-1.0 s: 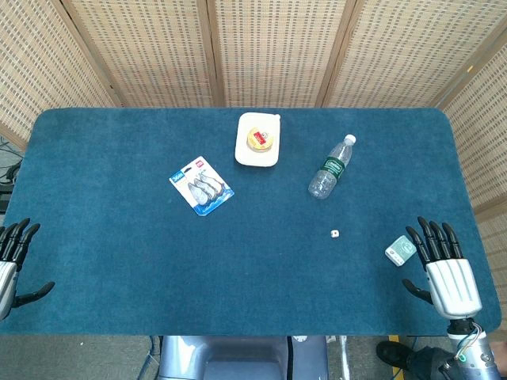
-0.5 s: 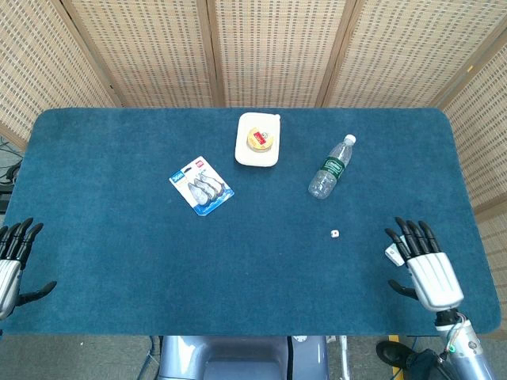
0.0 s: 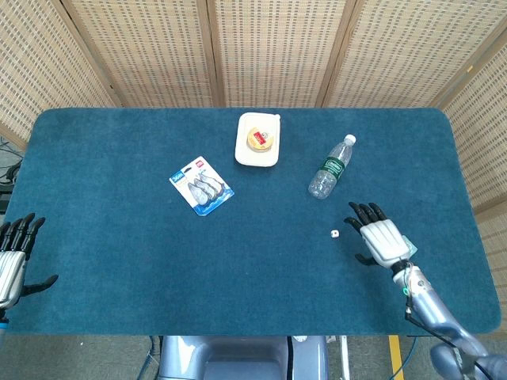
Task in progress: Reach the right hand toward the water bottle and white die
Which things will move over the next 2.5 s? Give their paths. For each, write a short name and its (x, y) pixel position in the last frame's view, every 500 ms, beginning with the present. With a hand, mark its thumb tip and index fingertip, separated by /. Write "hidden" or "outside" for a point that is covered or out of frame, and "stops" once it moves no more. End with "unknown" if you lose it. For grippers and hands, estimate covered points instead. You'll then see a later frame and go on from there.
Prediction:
small white die: (335, 234) (335, 234) (335, 234) (335, 235) (330, 236) (305, 230)
right robot hand: (356, 256)/(345, 220) (343, 236)/(338, 217) (340, 235)/(335, 224) (337, 238)/(334, 228) (332, 240)/(330, 230) (308, 234)/(305, 224)

